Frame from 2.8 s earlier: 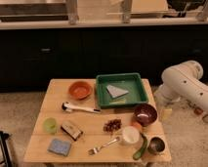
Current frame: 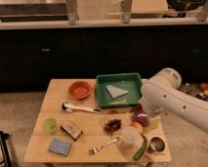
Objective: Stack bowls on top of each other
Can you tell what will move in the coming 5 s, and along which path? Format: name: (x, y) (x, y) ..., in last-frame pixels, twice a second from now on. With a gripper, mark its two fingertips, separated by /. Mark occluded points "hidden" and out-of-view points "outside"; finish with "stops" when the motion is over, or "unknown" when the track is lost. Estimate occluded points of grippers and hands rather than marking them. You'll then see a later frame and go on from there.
robot's right gripper: (153, 128)/(141, 104) (161, 121)/(144, 100) (165, 119)/(144, 102) (167, 119)/(144, 104) (166, 119)/(144, 106) (168, 119)/(146, 106) (170, 121)/(149, 109) (171, 123)/(149, 111) (169, 124)/(148, 113) (169, 126)/(148, 115) (168, 126)/(149, 116)

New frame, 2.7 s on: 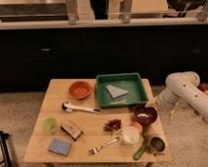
robot's right gripper: (169, 120)/(147, 108) (171, 122)/(149, 110) (170, 124)/(149, 112) (169, 125)/(148, 114) (169, 126)/(148, 116) (169, 127)/(149, 117) (170, 127)/(149, 117) (169, 128)/(149, 119) (170, 129)/(149, 120) (166, 128)/(153, 123) (170, 130)/(151, 123)

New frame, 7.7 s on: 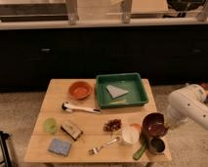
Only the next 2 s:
purple bowl: (155, 125) (154, 127) (155, 123) (156, 117) (155, 111)
robot's right gripper: (173, 130)/(166, 128) (172, 131)/(164, 129) (171, 127)/(169, 127) (173, 116)/(171, 116) (170, 114)/(168, 114)

